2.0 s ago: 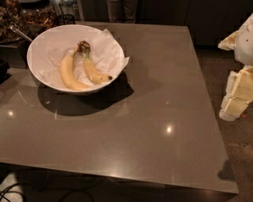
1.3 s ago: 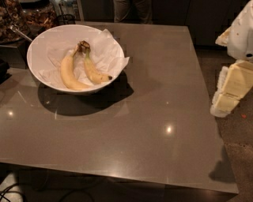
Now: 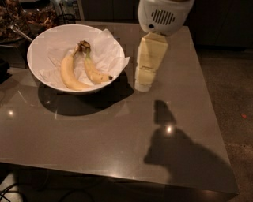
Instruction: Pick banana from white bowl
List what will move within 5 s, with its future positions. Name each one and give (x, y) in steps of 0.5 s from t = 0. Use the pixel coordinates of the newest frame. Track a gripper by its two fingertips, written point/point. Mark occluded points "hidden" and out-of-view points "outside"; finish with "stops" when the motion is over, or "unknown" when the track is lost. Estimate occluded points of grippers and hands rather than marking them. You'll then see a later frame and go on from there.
robot gripper with cream fingers: (142, 89)/(149, 32) (120, 85)/(125, 31) (111, 81)/(120, 30) (103, 77)/(116, 30) (98, 74)/(113, 31) (93, 72)/(111, 31) (88, 67)/(109, 33) (84, 66)/(105, 37) (83, 69)/(104, 46) (83, 72)/(104, 51) (82, 74)/(103, 55)

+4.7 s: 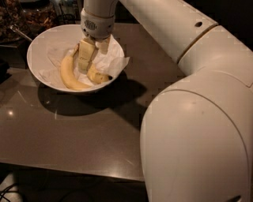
yellow banana with green neck: (93, 69) (93, 69) (93, 69) (93, 69) (93, 69) (93, 69) (93, 69) (91, 69) (89, 70) stops
robot gripper with cream fingers: (83, 72)/(104, 52) (82, 74)/(102, 57) (83, 76)/(101, 61) (84, 78)/(100, 66) (85, 80)/(100, 68) (86, 82)/(100, 71) (86, 83)/(100, 73) (87, 84)/(99, 74) (88, 84)/(98, 75) (88, 82)/(97, 74) (94, 80)/(102, 71)

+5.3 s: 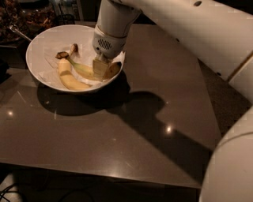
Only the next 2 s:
yellow banana with green neck: (90, 70) (88, 66) (86, 63) (91, 65) (99, 68)
robot gripper with cream fingers: (98, 80)/(106, 70) (98, 77)/(105, 67) (97, 74)/(104, 64) (101, 78)/(110, 67) (109, 83)/(118, 72)

